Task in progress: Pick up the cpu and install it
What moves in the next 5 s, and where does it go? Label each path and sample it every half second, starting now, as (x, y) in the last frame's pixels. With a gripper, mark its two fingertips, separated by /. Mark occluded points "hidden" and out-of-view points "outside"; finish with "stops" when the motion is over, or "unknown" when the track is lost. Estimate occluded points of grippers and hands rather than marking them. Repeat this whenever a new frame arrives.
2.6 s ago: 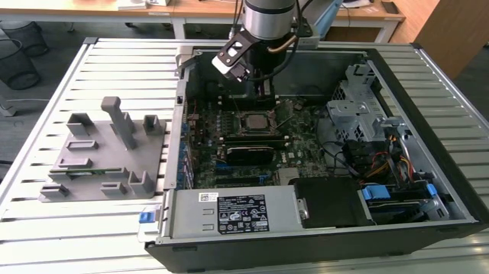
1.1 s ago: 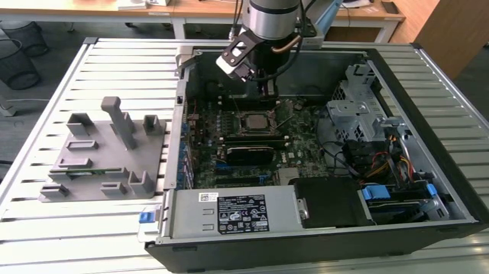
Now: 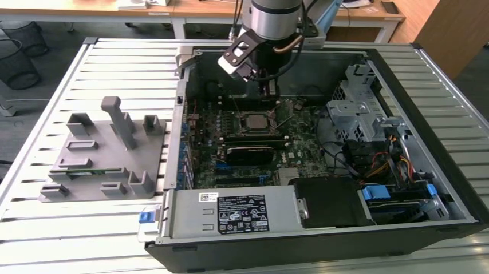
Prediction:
gripper: (264, 108)/(264, 108) (264, 108)/(264, 108) (265, 108)/(265, 108) (266, 108)/(266, 108) (267, 108)/(267, 108) (268, 108)/(268, 108) (269, 108)/(269, 108) (273, 108)/(273, 108) (276, 108)/(276, 108) (278, 108)/(278, 107) (281, 108)/(281, 107)

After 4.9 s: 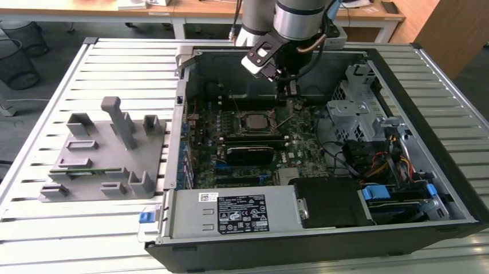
gripper: (280, 108)/(280, 107) (282, 108)/(282, 107) (285, 107)/(285, 107) (288, 107)/(288, 107) (291, 106)/(291, 106) (293, 106)/(293, 106) (295, 106)/(295, 106) stops

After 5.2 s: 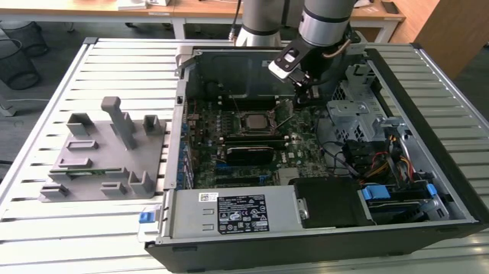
gripper: (297, 110)/(297, 110) (296, 110)/(296, 110) (295, 110)/(295, 110) (294, 110)/(294, 110) (292, 110)/(292, 109) (290, 110)/(290, 109) (290, 110)/(290, 109) (289, 110)/(289, 110) (288, 110)/(288, 110) stops

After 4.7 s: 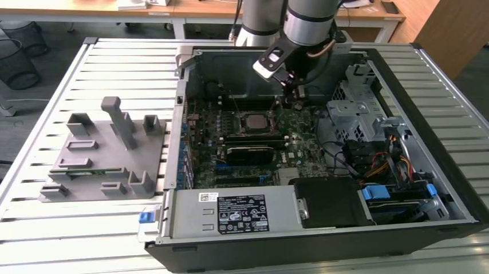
metal CPU socket load plate: (276, 110) (275, 110) (275, 110) (274, 110) (273, 110) (272, 110) (271, 110) (262, 116) (256, 122) stops
gripper: (285, 110)/(285, 110) (284, 110)/(284, 110) (283, 110)/(283, 110) (282, 110)/(282, 110) (282, 110)/(282, 110) (281, 111)/(281, 110) (280, 111)/(280, 111) (279, 112)/(279, 112) (276, 113)/(276, 113) (270, 114)/(270, 114) (263, 115)/(263, 115)

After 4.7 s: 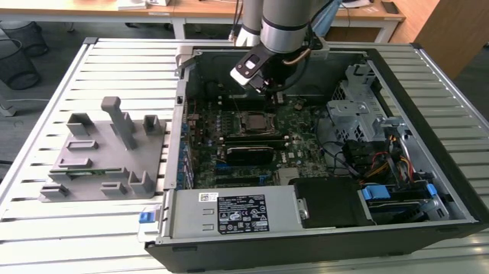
gripper: (267, 115)/(267, 114) (261, 116)/(261, 115) (258, 117)/(258, 116) (253, 118)/(253, 118) (249, 120)/(249, 120) (248, 121)/(248, 121) (248, 124)/(248, 124) (248, 125)/(248, 124) (250, 125)/(250, 125) stops

